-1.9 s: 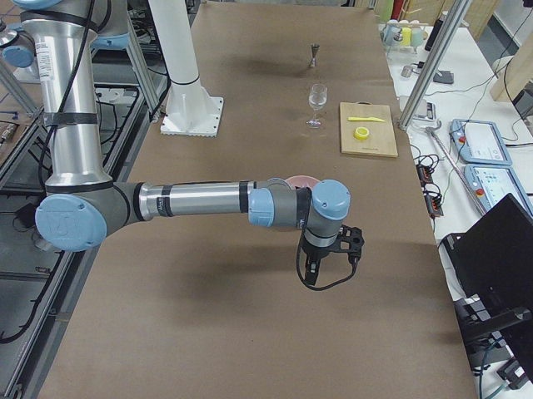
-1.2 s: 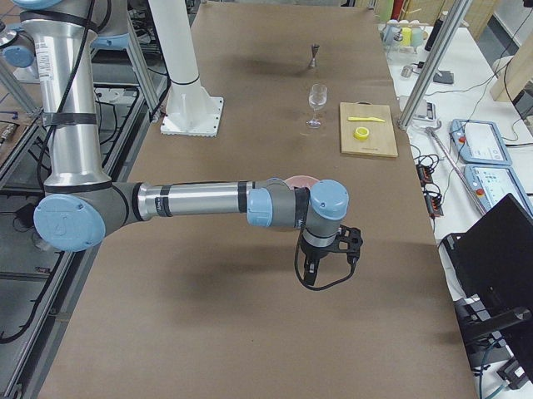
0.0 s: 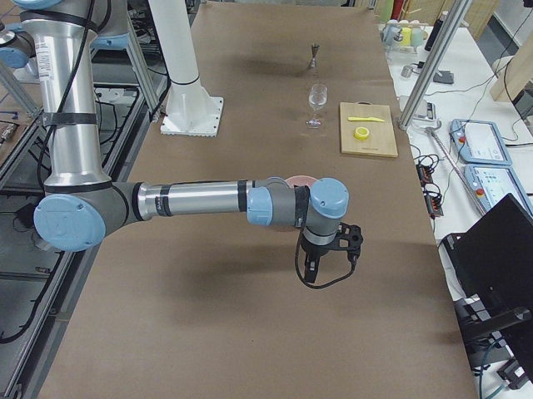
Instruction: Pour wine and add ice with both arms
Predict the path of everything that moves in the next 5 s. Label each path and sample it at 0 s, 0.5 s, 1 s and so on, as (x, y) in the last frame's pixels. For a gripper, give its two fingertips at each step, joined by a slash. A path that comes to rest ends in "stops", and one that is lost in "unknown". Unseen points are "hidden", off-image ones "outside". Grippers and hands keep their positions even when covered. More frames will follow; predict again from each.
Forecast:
robot's left gripper: outside/(303, 1) outside/(303, 0) outside outside/(316, 4) (309, 15)/(312, 22) (300, 34)/(305, 43) (298, 44)/(304, 53) (302, 51)/(309, 60) (306, 53)/(312, 62) stops

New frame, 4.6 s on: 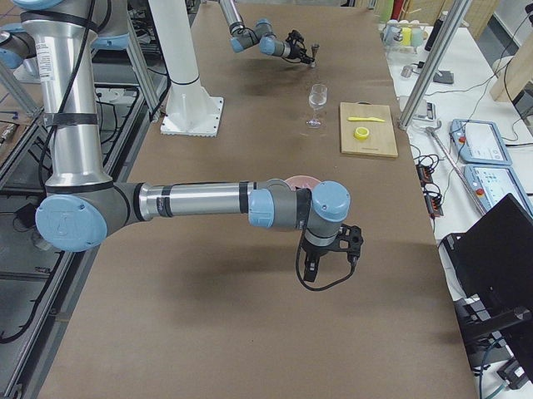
steel jigger: (314, 56) (314, 56) (314, 56) (314, 56) (314, 56) (314, 55) (315, 54) (319, 44) (322, 38) (323, 40) (324, 43)
robot's left gripper: (306, 54)/(314, 63) (307, 54)/(315, 62) (309, 53)/(316, 61) (311, 54)/(318, 61) (313, 56)/(319, 62) (314, 56)/(319, 61) (317, 56)/(319, 58) (321, 47)/(323, 48) (324, 41)/(326, 43) (328, 40)/(329, 42) (331, 39)/(332, 42)

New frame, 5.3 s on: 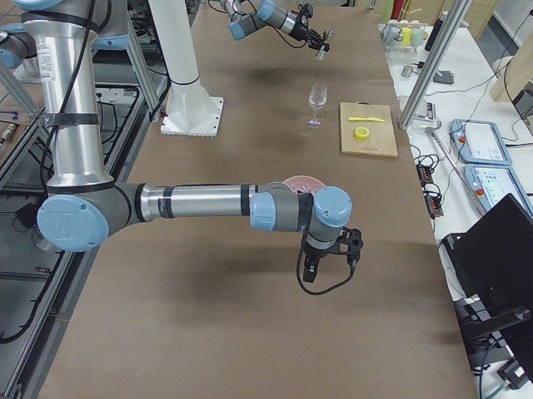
steel jigger: (324, 45) (314, 57) (310, 63) (309, 65) (309, 65) (308, 64) (309, 63) (311, 61) (313, 60) (315, 60) (318, 61)
robot's left gripper: (329, 48)/(329, 51) (317, 65)/(315, 67) (313, 70)/(311, 72) (314, 72)/(311, 75) (310, 74)/(308, 77) (310, 71)/(307, 74) (314, 68)/(311, 71) (315, 65)/(312, 68) (316, 65)/(313, 68) (321, 61)/(318, 65) (329, 58)/(325, 62)
robot's right gripper: (312, 248)/(308, 277) (312, 246)/(308, 275) (312, 245)/(308, 273) (313, 245)/(309, 273) (313, 245)/(309, 273) (313, 244)/(309, 273) (313, 243)/(310, 272) (315, 241)/(312, 269) stops

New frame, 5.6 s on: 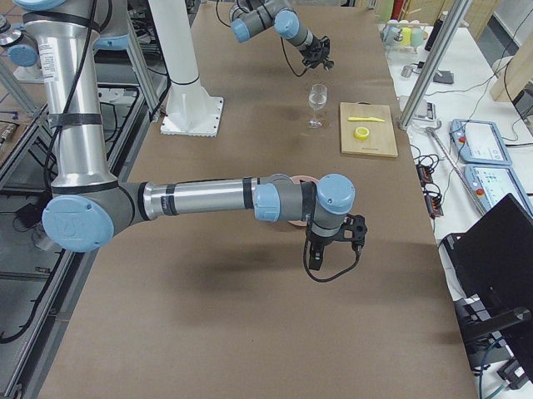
steel jigger: (321, 62) (317, 59) (317, 53) (325, 43) (332, 34) (332, 34) (333, 35) (332, 36) (330, 39) (327, 42) (325, 44)
robot's left gripper: (326, 61)/(322, 65) (321, 58)/(318, 62) (321, 54)/(318, 58) (331, 45)/(328, 49) (340, 33)/(338, 37) (342, 30)/(341, 34) (338, 39)/(338, 42) (335, 39)/(335, 40) (331, 40)/(332, 42) (330, 44)/(331, 46) (327, 48)/(328, 50)
robot's right gripper: (316, 236)/(313, 264) (316, 235)/(313, 264) (317, 232)/(314, 261) (316, 232)/(314, 260) (316, 230)/(314, 258) (317, 225)/(315, 253) stops

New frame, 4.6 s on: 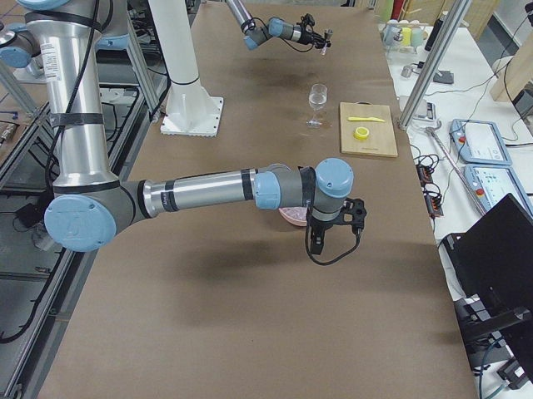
steel jigger: (326, 42) (324, 44) (322, 47) (320, 51) (319, 53) stops
robot's left gripper: (329, 45)/(330, 47) (326, 49)/(327, 51) (323, 52)/(324, 54) (323, 54)/(324, 56) (323, 56)/(324, 58) (322, 56)/(323, 59) (321, 55)/(323, 60) (320, 54)/(323, 61) (318, 50)/(321, 59) (311, 45)/(313, 55) (306, 48)/(308, 56)

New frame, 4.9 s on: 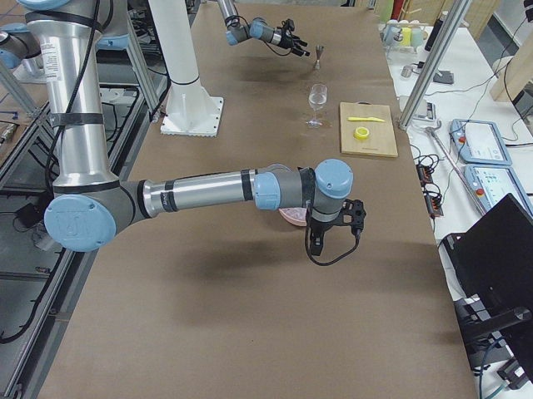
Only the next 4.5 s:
robot's left gripper: (307, 48)/(309, 57) (300, 38)/(301, 46) (305, 25)/(304, 35) (323, 4)/(320, 17) outside outside stops
robot's right gripper: (315, 223)/(314, 250) (315, 222)/(314, 250) (316, 200)/(318, 226) (311, 174)/(314, 196) (307, 171)/(312, 191) (309, 176)/(314, 195) (315, 186)/(318, 206) (312, 190)/(316, 210) (302, 189)/(305, 209) (300, 190)/(303, 209)

